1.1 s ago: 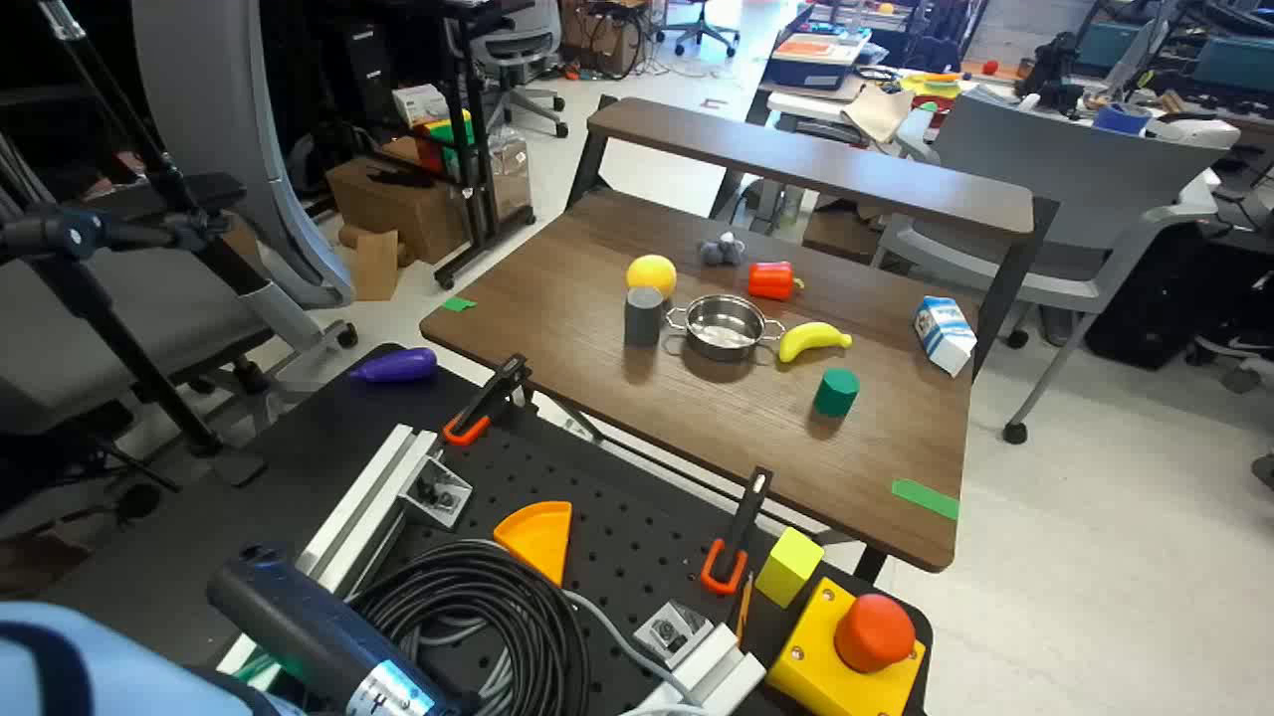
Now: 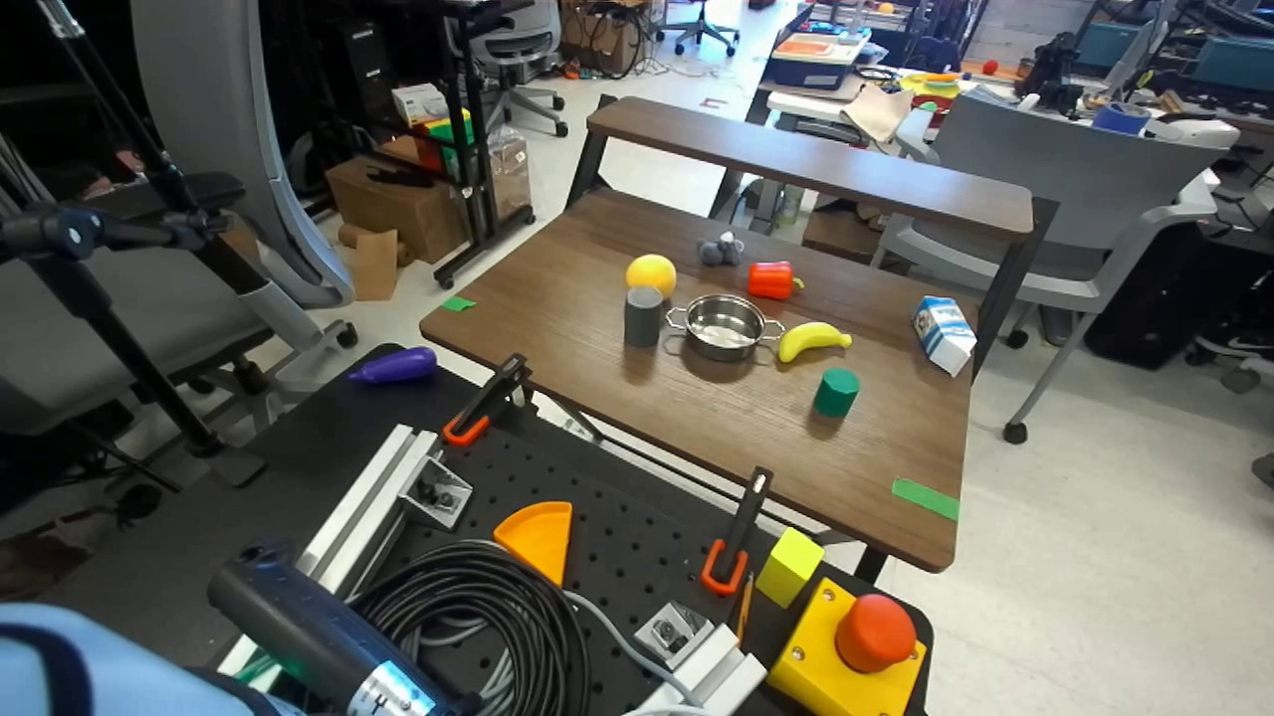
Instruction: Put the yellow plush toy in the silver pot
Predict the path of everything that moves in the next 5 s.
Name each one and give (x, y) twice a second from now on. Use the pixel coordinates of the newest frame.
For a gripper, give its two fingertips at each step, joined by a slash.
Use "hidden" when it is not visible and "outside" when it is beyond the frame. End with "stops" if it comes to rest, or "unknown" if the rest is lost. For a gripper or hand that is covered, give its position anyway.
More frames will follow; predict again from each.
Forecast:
yellow plush ball: (651, 278) (651, 278) (651, 278) (651, 278) (651, 278) (651, 278) (651, 278) (648, 277) (654, 258) (686, 258) (705, 294)
gripper: (762, 6)/outside (720, 168)/(632, 139) (678, 234)/(614, 208) (680, 260)/(623, 238) (683, 274)/(629, 253) (678, 270)/(624, 247) (677, 272)/(626, 248) (668, 289)/(629, 269) (661, 270)/(647, 263) (695, 262)/(683, 255) (712, 306)/(701, 297)

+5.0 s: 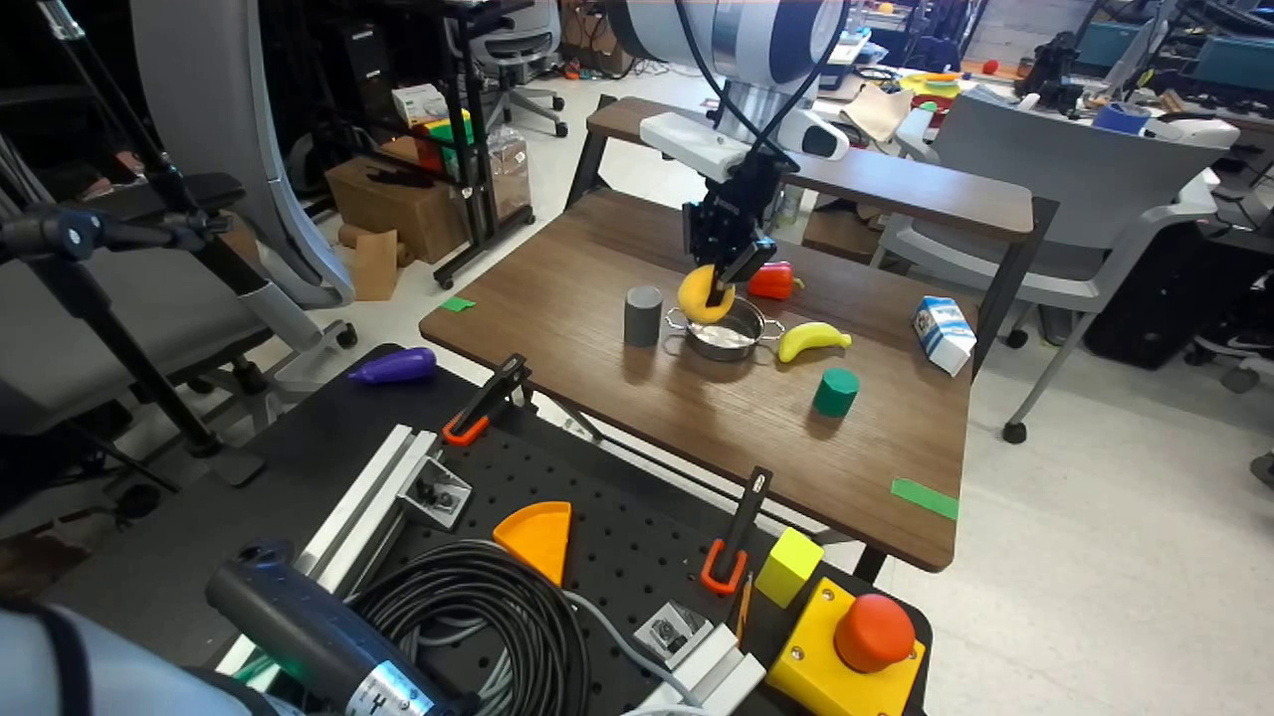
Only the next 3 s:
yellow plush ball: (705, 294) (720, 328) (735, 318) (723, 288) (707, 285) (702, 298) (695, 322)
gripper: (712, 306)/(701, 297) (726, 342)/(715, 331) (740, 329)/(731, 318) (726, 295)/(717, 284) (712, 296)/(703, 286) (713, 306)/(696, 285) (728, 302)/(695, 264)

